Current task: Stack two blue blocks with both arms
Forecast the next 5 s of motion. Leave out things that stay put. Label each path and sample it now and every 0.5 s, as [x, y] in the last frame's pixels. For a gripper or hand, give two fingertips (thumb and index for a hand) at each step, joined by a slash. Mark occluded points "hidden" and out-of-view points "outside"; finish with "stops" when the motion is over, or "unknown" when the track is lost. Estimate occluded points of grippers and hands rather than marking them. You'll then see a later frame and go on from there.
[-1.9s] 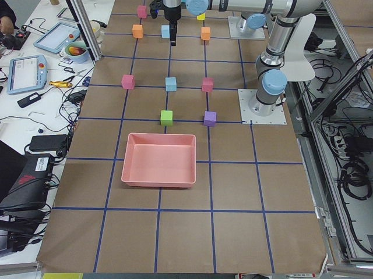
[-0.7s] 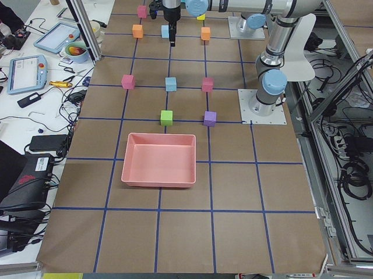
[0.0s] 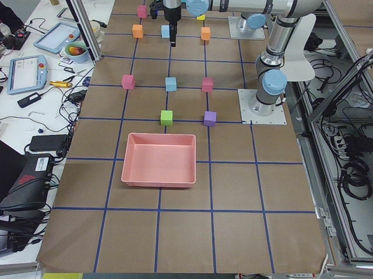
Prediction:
light blue block: [166, 31] [166, 31] [166, 31] [166, 31] [166, 31] [166, 31] [166, 31] [166, 31] [166, 31] [163, 31] [159, 29]
left gripper: outside outside outside outside outside outside [160, 25]/[160, 18] [165, 32]/[165, 25] [166, 34]/[166, 28] [164, 33]/[163, 28] [160, 32]/[159, 26]

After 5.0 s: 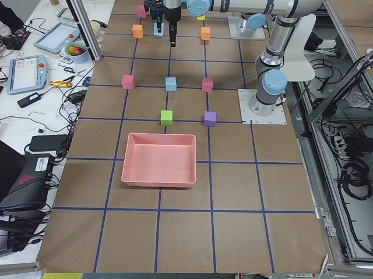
light blue block: [159, 29] [164, 41] [169, 54] hidden hidden hidden hidden hidden hidden hidden [170, 57]
light blue block: [171, 84] [171, 84] [171, 84] [171, 84] [171, 84] [171, 84] [171, 84] [171, 80] [170, 69] [169, 57] [169, 51]
left gripper: [159, 32]/[159, 26] [164, 44]/[163, 38] [169, 57]/[168, 50] [168, 47]/[168, 40] [167, 37]/[167, 30] [167, 27]/[167, 21] outside outside outside outside outside
right gripper: [173, 47]/[173, 40] [173, 47]/[173, 40] [173, 47]/[173, 40] [173, 58]/[173, 51] [172, 69]/[172, 62] [172, 80]/[171, 73] [172, 86]/[171, 78] [172, 84]/[170, 77] [171, 72]/[170, 65] [170, 60]/[169, 54] [170, 54]/[169, 47]
human hand: [22, 31]/[17, 35] [22, 31]/[17, 35] [22, 31]/[17, 35] [22, 31]/[17, 35] [22, 31]/[17, 35] [21, 31]/[17, 35] [14, 32]/[10, 35] [11, 32]/[7, 35] [16, 32]/[11, 35] [20, 32]/[15, 35] [22, 31]/[17, 35]

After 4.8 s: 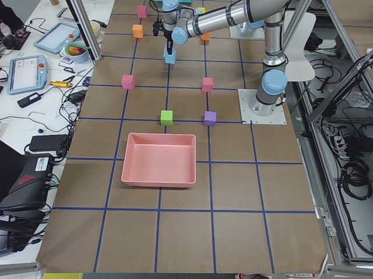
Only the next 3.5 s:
right gripper: [170, 54]/[169, 48] [170, 54]/[169, 47] [170, 53]/[169, 47] [170, 53]/[169, 46] [172, 51]/[171, 43] [178, 44]/[177, 37] stops

